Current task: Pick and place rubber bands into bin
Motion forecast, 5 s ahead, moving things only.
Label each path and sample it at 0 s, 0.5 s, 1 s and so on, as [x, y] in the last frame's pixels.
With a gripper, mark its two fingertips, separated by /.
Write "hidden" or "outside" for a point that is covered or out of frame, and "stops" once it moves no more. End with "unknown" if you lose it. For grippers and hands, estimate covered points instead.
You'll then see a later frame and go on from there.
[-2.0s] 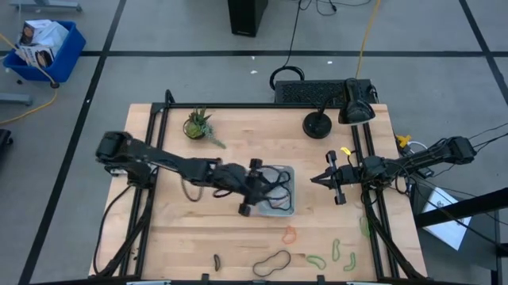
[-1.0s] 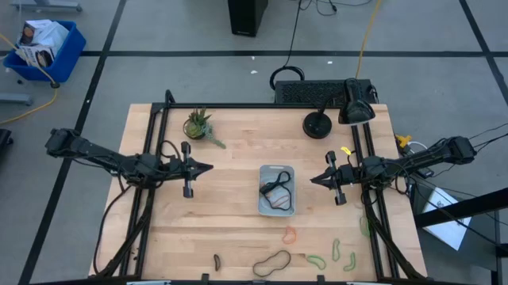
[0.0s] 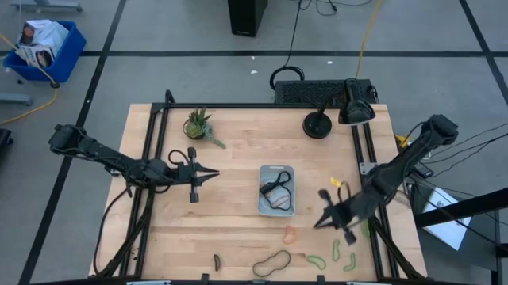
green rubber band: [316, 261] [316, 261] [316, 261] [315, 261] hidden hidden [275, 188] [275, 190] stops
robot's right gripper: [314, 228]/[314, 227] [322, 266]/[316, 252] [317, 265]/[310, 251] [313, 261]/[310, 253] [311, 256]/[311, 255] [297, 231]/[297, 231] [279, 185]/[279, 185] [278, 186]/[278, 182] [290, 187]/[289, 183] [319, 178]/[319, 178] [319, 180]/[319, 180]

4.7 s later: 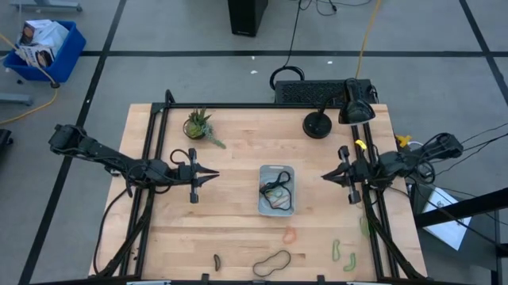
small black rubber band: [217, 262] [217, 262] [217, 262] [217, 262] [217, 262] hidden [262, 198] [269, 198] [277, 199] stops
robot's left gripper: [220, 173]/[220, 175] [220, 184]/[220, 184] [220, 239]/[219, 243] [220, 254]/[213, 269] [221, 255]/[216, 264] [221, 253]/[221, 253] [258, 193]/[258, 193] [278, 184]/[278, 184] [278, 187]/[278, 191] [271, 182]/[269, 192] [234, 183]/[234, 183]

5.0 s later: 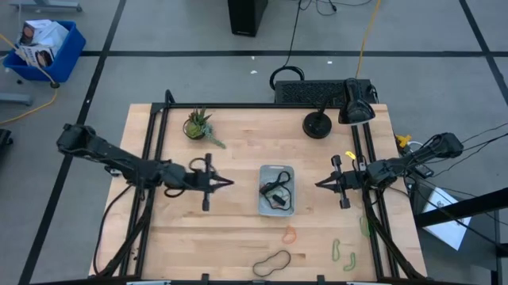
large black rubber band: [271, 264] [271, 264] [271, 264] [271, 264] [271, 264] [277, 261] [282, 258] [289, 243] [298, 211] [294, 199] [289, 187]
robot's left gripper: [234, 183]/[234, 183] [223, 174]/[223, 175] stops
robot's right gripper: [316, 184]/[316, 184] [319, 191]/[318, 191] [313, 233]/[308, 223] [298, 261]/[290, 250] [290, 271]/[284, 265] [287, 266]/[282, 261] [288, 263]/[287, 263] [295, 249]/[295, 249] [309, 215]/[309, 215] [314, 190]/[314, 190] [296, 186]/[296, 186]

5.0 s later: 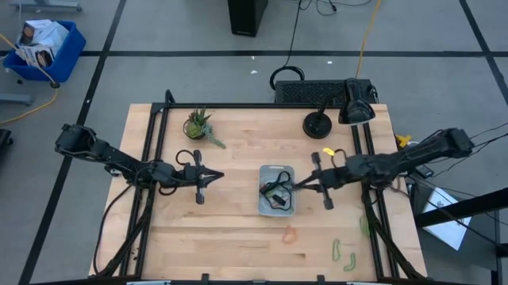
large black rubber band: [289, 187] [281, 184] [279, 183] stops
robot's left gripper: [224, 174]/[224, 175] [224, 174]/[225, 176] [224, 174]/[225, 176] [225, 175]/[225, 176] [225, 175]/[225, 176] [236, 186]/[236, 186] [279, 224]/[278, 227] [295, 234]/[293, 245] [291, 241]/[288, 250] [288, 239]/[286, 246] [287, 249]/[287, 250]
robot's right gripper: [296, 186]/[296, 186] [283, 189]/[282, 186] [284, 190]/[282, 178] [311, 206]/[307, 194] [322, 211]/[319, 200] [319, 191]/[319, 190] [317, 184]/[317, 184] stops

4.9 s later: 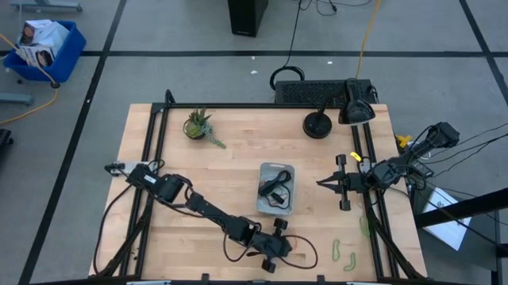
orange rubber band: [291, 241] [294, 245] hidden hidden [280, 198] stops
robot's left gripper: [286, 247]/[286, 248] [295, 246]/[295, 246] [287, 204]/[287, 204] [277, 195]/[276, 199] [272, 182]/[269, 189] [234, 179]/[234, 180] [217, 171]/[217, 171] stops
robot's right gripper: [318, 182]/[318, 182] [317, 183]/[317, 183] [317, 183]/[317, 183] [316, 184]/[316, 184] [315, 185]/[315, 185] [313, 187]/[313, 187] [313, 186]/[313, 186] [322, 196]/[322, 195] [348, 220]/[349, 211] [352, 229]/[356, 220] [358, 235]/[363, 228]

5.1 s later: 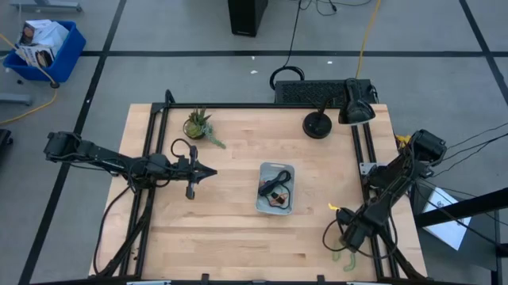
green rubber band: hidden hidden hidden hidden hidden hidden [292, 200] [268, 178] [269, 180] [269, 183] [270, 184]
robot's right gripper: [357, 237]/[361, 230] [356, 237]/[361, 230] [356, 232]/[361, 225] [358, 234]/[362, 227] [365, 230]/[365, 229] [341, 225]/[341, 225] [288, 204]/[288, 204] [276, 183]/[276, 183] [276, 185]/[276, 180] [306, 218]/[304, 208] [328, 246]/[325, 237]

